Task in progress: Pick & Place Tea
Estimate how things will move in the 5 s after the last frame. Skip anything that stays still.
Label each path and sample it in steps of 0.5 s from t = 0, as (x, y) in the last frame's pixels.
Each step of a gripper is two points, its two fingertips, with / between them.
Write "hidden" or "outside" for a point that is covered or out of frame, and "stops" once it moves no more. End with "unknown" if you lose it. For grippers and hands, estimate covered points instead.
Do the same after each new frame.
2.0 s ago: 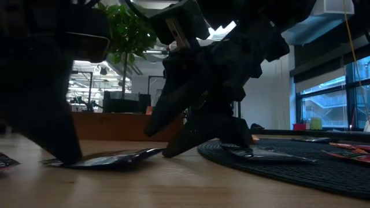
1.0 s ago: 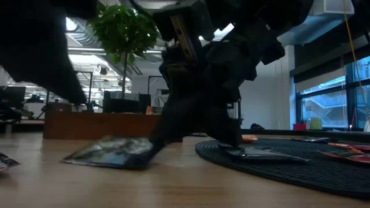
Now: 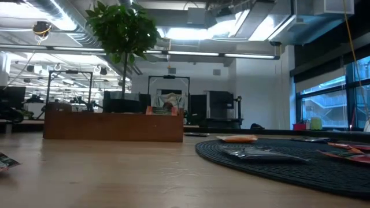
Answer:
dark blue foil tea packet: hidden hidden hidden hidden hidden hidden hidden hidden hidden (120, 77) (123, 101)
robot's left gripper: outside outside outside outside outside outside outside (195, 5)/(196, 2) outside outside outside
robot's right gripper: outside outside outside outside outside outside outside outside outside (139, 27)/(139, 27) (130, 88)/(130, 88)

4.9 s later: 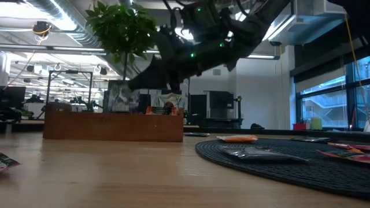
dark blue foil tea packet: (123, 98) (124, 114) (124, 123) stops
white and orange Tazo tea packet: hidden hidden hidden hidden hidden hidden hidden hidden (65, 148) (72, 148) (77, 147)
robot's left gripper: outside outside outside outside outside outside outside outside (77, 159)/(62, 172) (93, 137)/(81, 146) (91, 112)/(88, 112)
robot's right gripper: (129, 84)/(130, 84) (130, 91)/(131, 92) (134, 72)/(137, 77) (127, 52)/(128, 61) (125, 41)/(125, 50) (125, 40)/(125, 50) (127, 48)/(128, 57) (129, 43)/(128, 53) (137, 51)/(136, 64) stops

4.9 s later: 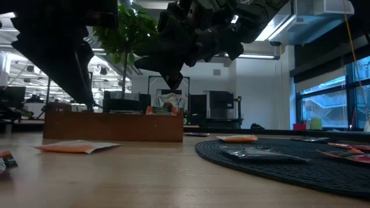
white and orange Tazo tea packet: (77, 147) (77, 147) (77, 147) (77, 147) (77, 147) (77, 147) (79, 148) (89, 150) (106, 151) (123, 152) (134, 151)
robot's left gripper: (92, 112)/(87, 113) (91, 111)/(89, 111) (91, 111)/(89, 110) (93, 110)/(87, 111) (94, 101)/(86, 97) (71, 134)/(65, 135) (73, 151)/(65, 156) (85, 162)/(71, 167) (113, 167)/(103, 172) (108, 170)/(98, 175) (108, 170)/(98, 175)
robot's right gripper: (137, 52)/(136, 64) (137, 51)/(135, 63) (137, 51)/(135, 63) (136, 50)/(135, 63) (136, 50)/(135, 63) (132, 64)/(134, 76) (134, 97)/(141, 108) (139, 121)/(147, 134) (148, 132)/(156, 143) (138, 109)/(144, 120) (167, 138)/(175, 145)

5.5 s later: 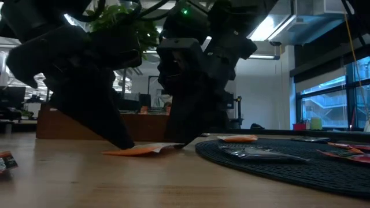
white and orange Tazo tea packet: (144, 149) (145, 149) (146, 146) (136, 107) (119, 47) (124, 34) (134, 13) (142, 8) (142, 0) hidden (145, 0)
robot's left gripper: (129, 161)/(126, 163) (131, 160)/(130, 162) (132, 159)/(131, 161) (115, 78)/(106, 61) outside (115, 13)/outside outside outside outside (152, 1)/outside (154, 11)/outside
robot's right gripper: (173, 150)/(181, 158) (172, 155)/(181, 163) (176, 156)/(176, 157) (164, 90)/(164, 91) (140, 46)/(140, 46) (148, 38)/(148, 38) (150, 8)/(150, 8) outside outside outside outside

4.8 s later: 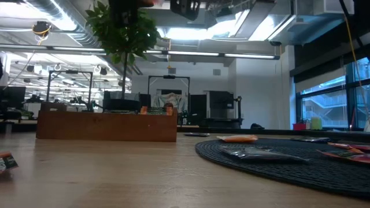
white and orange Tazo tea packet: (146, 0) (144, 1) (143, 11) (146, 5) (145, 6) (135, 24) (109, 53) (84, 97) (86, 106) stops
robot's left gripper: (153, 12)/outside (152, 12)/outside (147, 18)/outside (146, 16)/outside (147, 9)/(146, 2) (138, 9)/(138, 9) (109, 38)/(109, 38) (87, 87)/(87, 87) (91, 97)/(91, 96) (91, 97)/(92, 96) (100, 88)/(101, 86)
robot's right gripper: outside outside outside (168, 0)/(168, 1) outside outside/(165, 6) (199, 0)/(198, 11) (203, 24)/(204, 33) (199, 23)/(201, 32) stops

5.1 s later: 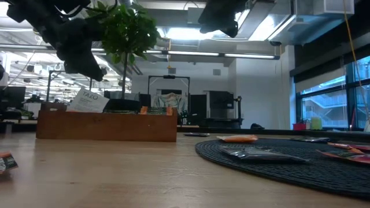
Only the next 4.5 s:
robot's left gripper: (102, 85)/(103, 82) (106, 91)/(106, 88) (105, 108)/(104, 107) (85, 109)/(83, 108) (81, 108)/(80, 107) (78, 108)/(78, 107) (75, 119)/(75, 118) (67, 128)/(67, 128) (71, 124)/(70, 124) (79, 123)/(79, 123)
robot's right gripper: (200, 23)/(201, 33) (196, 20)/(198, 30) (196, 20)/(198, 30) (196, 21)/(198, 31) (196, 21)/(198, 31) (196, 21)/(198, 31) (196, 21)/(198, 31) (195, 22)/(197, 32) (193, 34)/(195, 43) (193, 34)/(195, 43)

